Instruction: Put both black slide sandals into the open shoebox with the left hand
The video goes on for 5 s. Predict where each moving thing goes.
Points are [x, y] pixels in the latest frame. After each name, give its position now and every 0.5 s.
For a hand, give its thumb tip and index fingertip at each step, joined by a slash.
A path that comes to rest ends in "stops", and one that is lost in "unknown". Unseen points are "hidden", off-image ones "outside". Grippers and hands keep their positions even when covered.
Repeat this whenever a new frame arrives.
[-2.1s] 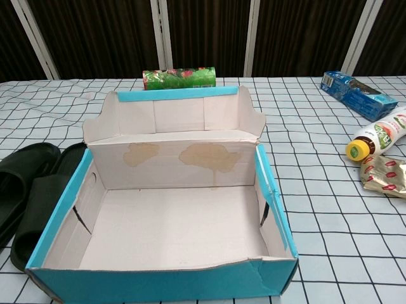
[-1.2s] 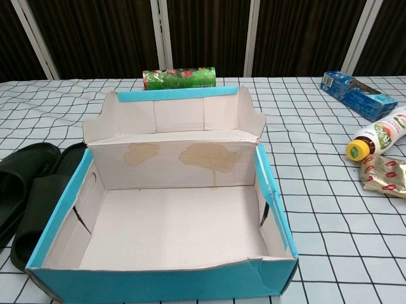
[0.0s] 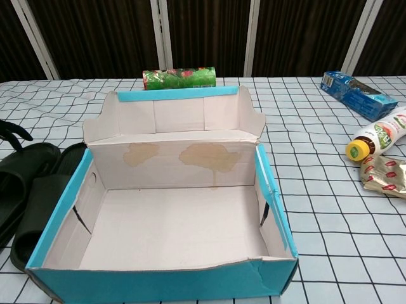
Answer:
black slide sandal: [9, 193] [9, 193] [8, 194] [3, 193] [10, 117] [74, 49] [180, 93] [189, 149] [195, 160] [185, 166] [177, 185]
left robot hand: [0, 199]/[22, 151] [0, 203]/[15, 152] [0, 199]/[16, 156] [0, 198]/[11, 157] [3, 112]/[17, 81] [41, 27]/[116, 14] [145, 84]/[241, 82] [167, 144]/[261, 140] [179, 156]/[269, 151] [173, 161]/[255, 160] [166, 180]/[244, 184]

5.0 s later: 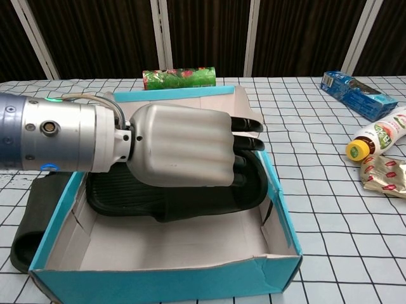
black slide sandal: [177, 185] [165, 192] [171, 181] [178, 177] [182, 174] stops
black slide sandal: [55, 206] [46, 210] [46, 211] [46, 211] [46, 211] [46, 211] [46, 211] [46, 211] [46, 211] [45, 211] [40, 210]
open turquoise shoebox: [171, 202] [157, 200] [168, 192] [179, 189] [185, 187] stops
left robot hand: [166, 180]/[244, 184] [162, 189]/[233, 192] [174, 177]/[239, 174] [178, 159]/[259, 160] [151, 153]/[238, 140] [69, 168]/[128, 121] [0, 205]/[15, 143] [0, 233]/[25, 163] [2, 243]/[44, 166] [8, 248]/[51, 171] [9, 245]/[47, 172]

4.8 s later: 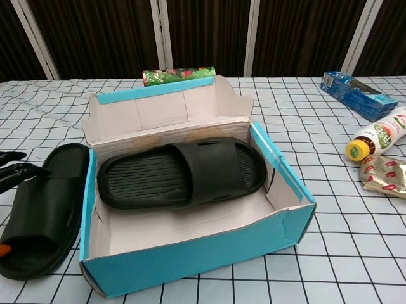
black slide sandal: [182, 174] [182, 174] [182, 174] [182, 174] [182, 174] [182, 174] [183, 174] [179, 174] [180, 171] [177, 163] [175, 161]
black slide sandal: [44, 211] [33, 209] [13, 170] [61, 74] [157, 113] [191, 177] [192, 193] [182, 212] [178, 210] [171, 194] [168, 192]
open turquoise shoebox: [185, 187] [185, 187] [185, 187] [185, 187] [185, 187] [186, 187] [187, 188] [183, 193] [182, 188] [174, 177] [168, 174]
left robot hand: [11, 250]/[52, 173] [6, 239]/[41, 172] [2, 196]/[17, 135] [20, 98]/[76, 39] [93, 119]/[189, 96] [132, 186]/[223, 185] [134, 222]/[218, 223] [129, 244]/[212, 244] [129, 232]/[221, 232] [121, 207]/[213, 208] [114, 203]/[199, 204]

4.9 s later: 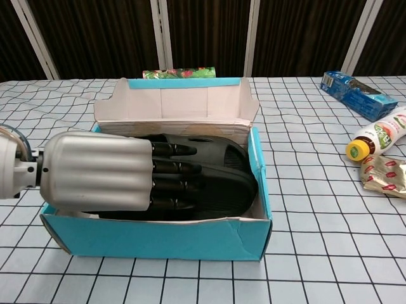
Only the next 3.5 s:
black slide sandal: [173, 161] [183, 158] [187, 156] stops
black slide sandal: [166, 193] [176, 189] [180, 191] [183, 188] stops
open turquoise shoebox: [166, 175] [177, 171] [181, 170] [185, 168] stops
left robot hand: [111, 204]/[195, 205] [125, 199]/[211, 198] [130, 209]/[218, 212] [133, 203]/[223, 205] [127, 206]/[217, 211] [108, 204]/[207, 204] [39, 118]/[142, 66] outside

